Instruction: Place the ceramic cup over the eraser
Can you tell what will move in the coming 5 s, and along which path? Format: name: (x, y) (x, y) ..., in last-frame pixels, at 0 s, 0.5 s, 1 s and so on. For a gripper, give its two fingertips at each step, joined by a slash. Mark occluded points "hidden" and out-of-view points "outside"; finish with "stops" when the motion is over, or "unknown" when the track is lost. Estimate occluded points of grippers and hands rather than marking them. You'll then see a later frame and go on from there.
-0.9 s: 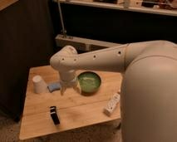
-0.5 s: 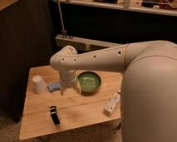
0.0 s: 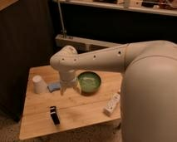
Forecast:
robot's right gripper: (62, 93)/(79, 91) (62, 93)/(79, 91) (62, 93)/(79, 91) (61, 89)/(78, 88) (48, 74)/(65, 73) (31, 68)/(49, 67) (24, 72)/(41, 69) (23, 77)/(40, 73) (26, 81)/(42, 76) (27, 83)/(42, 78) (28, 84)/(43, 79)

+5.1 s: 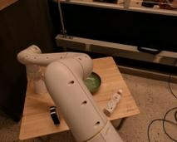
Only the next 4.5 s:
white cup: (40, 85) (40, 86) (40, 82) (44, 85) (51, 88) (52, 96) (50, 106) (49, 113) (51, 116) (55, 113)
robot's right gripper: (28, 84)/(43, 79) (34, 84)/(40, 82) (38, 78)/(39, 78) (45, 74)/(46, 74) (53, 79)/(54, 79) (49, 91)/(51, 90) (50, 99)/(51, 98) (48, 106)/(50, 104) (41, 115)/(55, 105) (44, 112)/(64, 99)

